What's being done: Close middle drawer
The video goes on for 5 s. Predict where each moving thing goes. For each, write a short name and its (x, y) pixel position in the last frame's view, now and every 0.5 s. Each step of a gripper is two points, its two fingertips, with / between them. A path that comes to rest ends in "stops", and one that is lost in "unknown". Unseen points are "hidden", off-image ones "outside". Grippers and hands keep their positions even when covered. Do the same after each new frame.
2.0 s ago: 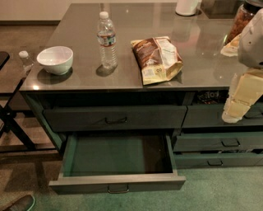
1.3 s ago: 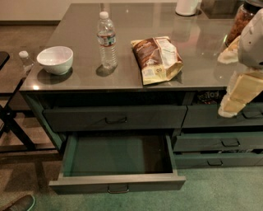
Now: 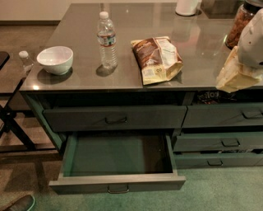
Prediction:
robot gripper: (218, 80)/(219, 86) (216, 107)/(216, 114) (211, 136)/(212, 142) (206, 155)/(207, 161) (200, 173)/(201, 179) (193, 192)/(194, 198) (191, 195)/(193, 201) (177, 205)/(179, 209) (172, 209)/(174, 209) (166, 206)/(168, 208) (158, 196)/(160, 200)

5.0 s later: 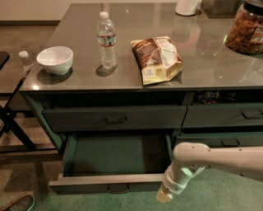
gray drawer with metal handle: (118, 162) (118, 157) (118, 153) (118, 152) (118, 149) (118, 147) (118, 145) (118, 145) (118, 140) (119, 135) (119, 133)
robot gripper: (158, 196)/(160, 200) (156, 191)/(158, 196) (154, 187)/(157, 191) (151, 181)/(154, 185) (149, 173)/(152, 177) (148, 166)/(151, 169) (148, 164)/(150, 168) (152, 168)/(154, 171) (153, 165)/(155, 169) (152, 160)/(155, 163) (150, 152)/(153, 155)

